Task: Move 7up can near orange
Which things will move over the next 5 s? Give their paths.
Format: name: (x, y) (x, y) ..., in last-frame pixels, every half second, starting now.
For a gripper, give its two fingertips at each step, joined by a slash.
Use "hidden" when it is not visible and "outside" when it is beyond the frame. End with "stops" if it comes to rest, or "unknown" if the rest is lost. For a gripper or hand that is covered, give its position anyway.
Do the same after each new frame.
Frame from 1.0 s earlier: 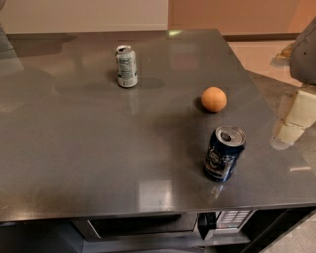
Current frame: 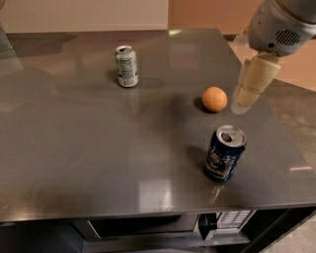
silver-green 7up can: (126, 67) (126, 67) (126, 67) (126, 67) (126, 67) (126, 67) (126, 67) (126, 67) (126, 67) (128, 68) (135, 66)
robot gripper: (238, 110)/(238, 97) (200, 89)/(201, 77) (166, 82)/(168, 69) (138, 78)/(141, 65) (117, 76)/(121, 63) (111, 72)/(115, 59) (108, 70)/(113, 57) (112, 68)/(117, 57) (117, 66)/(120, 56) (120, 66)/(123, 57) (128, 63)/(131, 54)

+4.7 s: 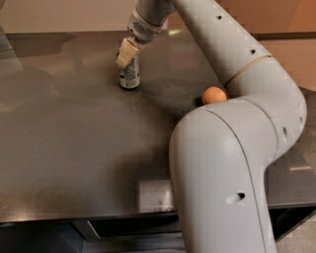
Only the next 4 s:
silver-green 7up can: (129, 68) (138, 65) (153, 64) (168, 66) (180, 71) (183, 76) (187, 81) stops
robot gripper: (120, 65)/(124, 56) (132, 62)/(135, 53) (147, 61)/(150, 52) (163, 63)/(165, 54) (175, 68)/(177, 59) (179, 72)/(181, 64) (183, 77)/(185, 69) (180, 77)/(182, 67) (176, 81)/(178, 67)

